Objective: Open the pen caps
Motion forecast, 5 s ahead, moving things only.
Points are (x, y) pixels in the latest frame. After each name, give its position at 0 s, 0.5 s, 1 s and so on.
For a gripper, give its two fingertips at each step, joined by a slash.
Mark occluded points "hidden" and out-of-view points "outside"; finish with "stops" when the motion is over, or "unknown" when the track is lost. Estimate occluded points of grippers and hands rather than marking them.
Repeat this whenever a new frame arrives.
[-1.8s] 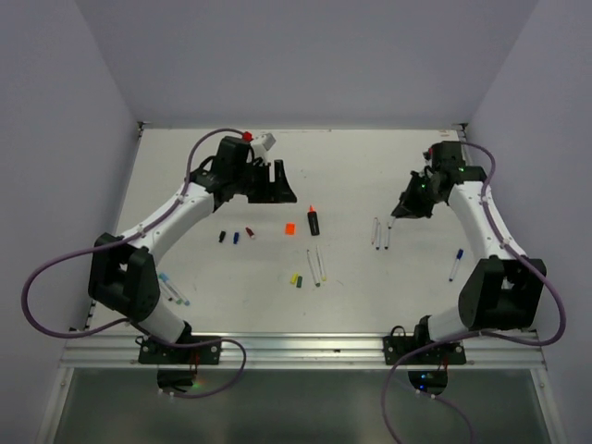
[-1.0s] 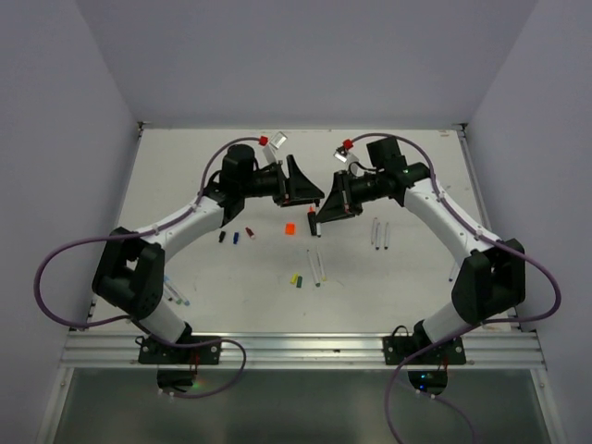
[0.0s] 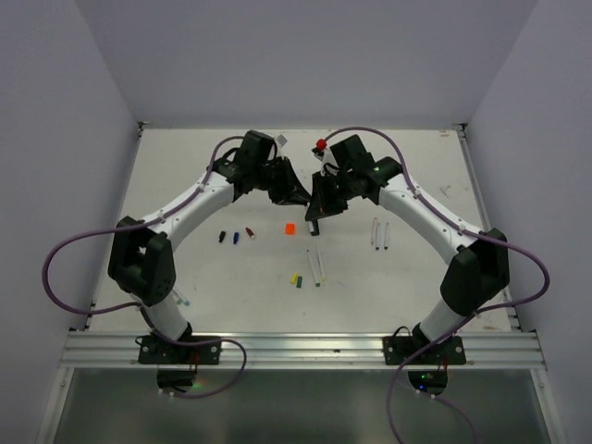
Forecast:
white pen with black tip: (309, 216) (305, 229) (301, 260) (364, 230) (394, 231) (396, 232) (396, 234) (394, 236) stops
black pen cap: (306, 202) (302, 214) (283, 184) (274, 214) (252, 228) (244, 235) (241, 236) (242, 234) stops
robot's left gripper: (309, 200)/(310, 199) (302, 211)/(304, 210) (286, 178)/(287, 177) (276, 210)/(278, 210) (250, 229)/(252, 228) (242, 234)/(245, 234) (242, 234)/(244, 234) (238, 233)/(248, 233) (231, 225)/(251, 224) (191, 230)/(209, 223) (174, 273)/(185, 265)
robot's right gripper: (309, 219)/(309, 219) (304, 231)/(304, 231) (300, 261)/(301, 261) (365, 231)/(366, 231) (397, 233)/(398, 233) (398, 233)/(399, 233) (396, 236)/(396, 236) (392, 237)/(398, 239) (391, 228)/(402, 231) (325, 236)/(336, 235) (316, 253)/(327, 251)

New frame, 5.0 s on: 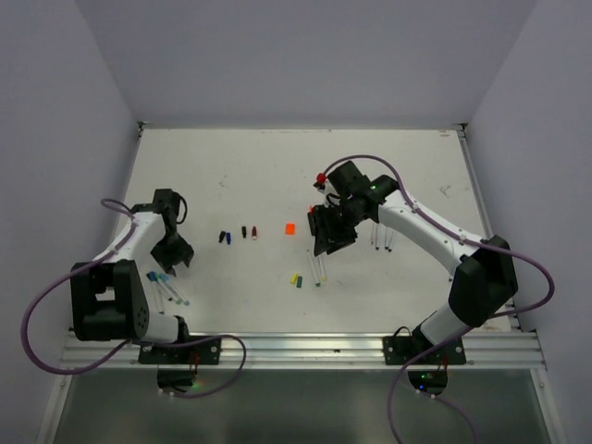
white highlighter with light blue ends: (175, 290) (175, 290) (175, 290) (177, 287) (188, 272) (231, 218) (276, 213) (292, 213) (294, 205) (296, 198) (296, 203)
light blue highlighter cap: (163, 277) hidden hidden hidden hidden (240, 183) (275, 194) (292, 194) (292, 187) (292, 181) (292, 186)
robot's left gripper: (174, 274)/(185, 266) (175, 284)/(184, 276) (172, 290)/(183, 279) (174, 289)/(184, 279) (181, 278)/(181, 278) (204, 220)/(204, 220) (288, 220)/(288, 220) (291, 220)/(292, 220) (294, 204)/(294, 204) (297, 200)/(298, 199) (291, 199)/(296, 191)
robot's right gripper: (316, 253)/(327, 251) (314, 257)/(325, 255) (314, 258)/(325, 256) (315, 258)/(326, 256) (316, 257)/(326, 256) (315, 236)/(326, 236) (293, 213)/(303, 216) (293, 211)/(302, 214) (293, 222)/(301, 224) (294, 220)/(295, 220) (294, 224)/(296, 225)

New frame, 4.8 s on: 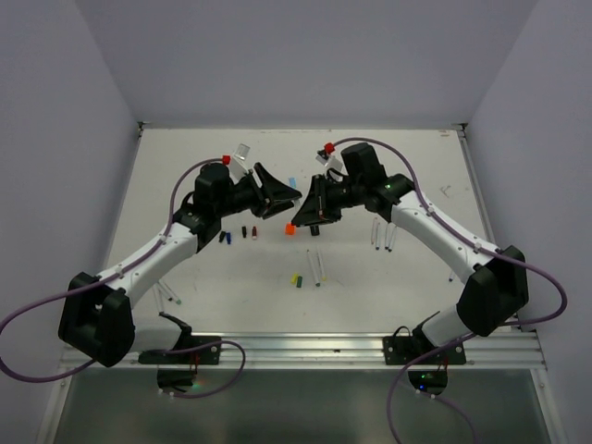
white highlighter with light blue ends: (296, 201) (295, 207) (294, 210) (294, 208) (294, 207) (300, 215) (318, 238) (335, 258) (335, 263) stops
light blue highlighter cap: (292, 183) (291, 190) (290, 192) (292, 190) (293, 188) (286, 201) (282, 234) (277, 266) (277, 279) (287, 284) (288, 284)
robot's left gripper: (293, 203)/(300, 193) (290, 194)/(294, 188) (291, 191)/(292, 189) (289, 197)/(291, 194) (295, 188)/(296, 187) (282, 173)/(282, 172) (267, 161)/(268, 159) (278, 263)/(281, 263) (281, 277)/(283, 277) (280, 279)/(289, 280) (272, 263)/(287, 265)
robot's right gripper: (293, 222)/(295, 223) (293, 230)/(295, 230) (296, 233)/(297, 233) (304, 234)/(307, 233) (290, 236)/(291, 237) (289, 225)/(290, 225) (316, 264)/(319, 265) (337, 274)/(340, 274) (337, 275)/(339, 275) (332, 277)/(339, 276) (334, 250)/(347, 250)

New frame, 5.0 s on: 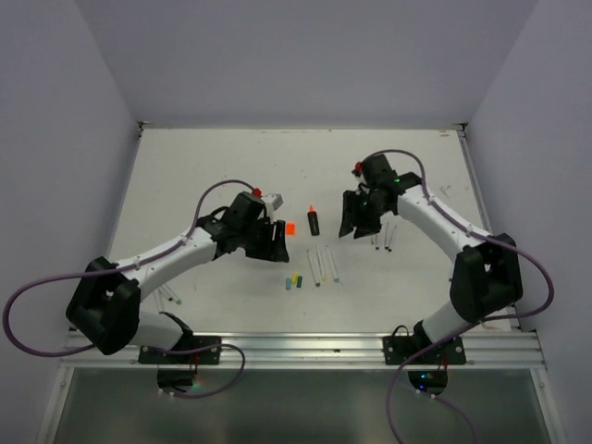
white pen with blue tip: (456, 265) (456, 265) (456, 265) (456, 266) (424, 214) (336, 229) (309, 232) (301, 232) (300, 233) (300, 228) (304, 230)
dark blue pen cap: hidden (460, 253) (460, 253) hidden hidden (315, 223) (306, 220) (299, 218) (299, 219) (297, 213) (290, 201)
robot's left gripper: (273, 257)/(288, 259) (279, 259)/(293, 263) (283, 265)/(296, 270) (281, 264)/(294, 267) (284, 238)/(296, 240) (292, 210)/(302, 207) (298, 207)/(306, 202) (302, 212)/(308, 208) (304, 212)/(305, 210) (299, 204)/(302, 201) (295, 209)/(298, 206)
robot's right gripper: (342, 234)/(355, 235) (441, 232)/(452, 240) (451, 257)/(463, 265) (454, 266)/(456, 268) (426, 218)/(426, 218) (323, 228)/(323, 228) (305, 231)/(305, 231) (298, 229)/(299, 230) stops

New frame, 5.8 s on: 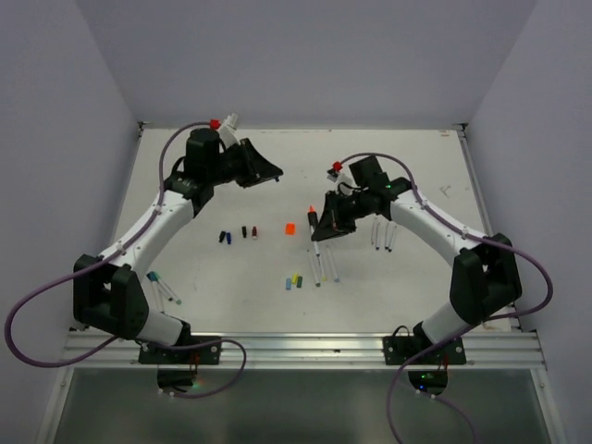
white pen with blue tip: (315, 239) (383, 229) (398, 230) (404, 235) (407, 241) stops
dark blue pen cap: (278, 178) (232, 222) (231, 229) (232, 231) stops
white pen with black cap: (163, 289) (163, 289) hidden hidden hidden (163, 289) (163, 289) (163, 289) (163, 289) (163, 286) (167, 277)
robot's left gripper: (278, 173)/(281, 172) (229, 221)/(233, 221) (232, 231)/(236, 231) (233, 231)/(237, 231) (232, 232)/(239, 232) (225, 228)/(244, 227) (183, 234)/(209, 222) (147, 275)/(171, 252) (149, 290)/(168, 268) (150, 280)/(169, 260) (156, 265)/(172, 250)
robot's right gripper: (314, 238)/(314, 238) (390, 229)/(390, 229) (402, 230)/(402, 231) (403, 236)/(403, 236) (408, 241)/(408, 241) (401, 241)/(410, 244) (387, 221)/(400, 224) (367, 219)/(379, 220) (364, 218)/(376, 219) (362, 222)/(374, 224) (348, 229)/(360, 229)

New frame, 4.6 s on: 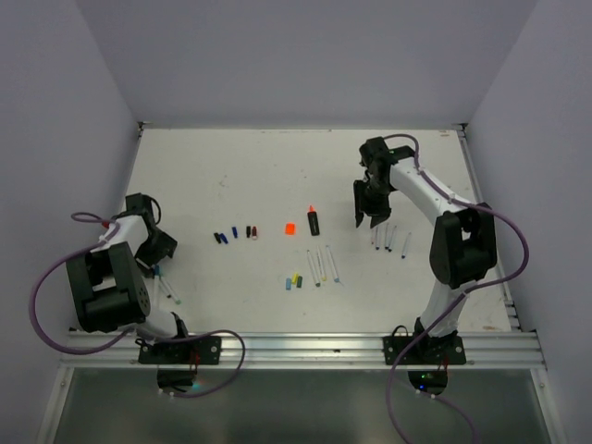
white pen with black cap: (163, 285) (168, 274) (171, 267) (171, 268) (170, 269) (173, 259) (171, 240) (188, 216) (267, 210) (275, 211) (275, 216)
white highlighter with mint green cap: (168, 287) (173, 285) (176, 284) (176, 284) (176, 283) (198, 281) (233, 282) (262, 281) (282, 280) stops
robot's left gripper: (151, 276)/(169, 257) (160, 263)/(176, 249) (168, 253)/(186, 239) (166, 261)/(179, 252) (169, 262)/(178, 256) (166, 252)/(169, 250) (163, 232)/(166, 230) (177, 201)/(179, 199) (268, 195)/(270, 194) (274, 197)/(276, 196) (270, 201)/(279, 193)
robot's right gripper: (358, 225)/(370, 226) (347, 232)/(359, 232) (343, 237)/(355, 238) (339, 238)/(351, 239) (339, 238)/(351, 239) (341, 237)/(353, 238) (342, 239)/(353, 240) (296, 259)/(306, 257) (265, 238)/(274, 238) (266, 224)/(273, 224) (271, 230)/(272, 230)

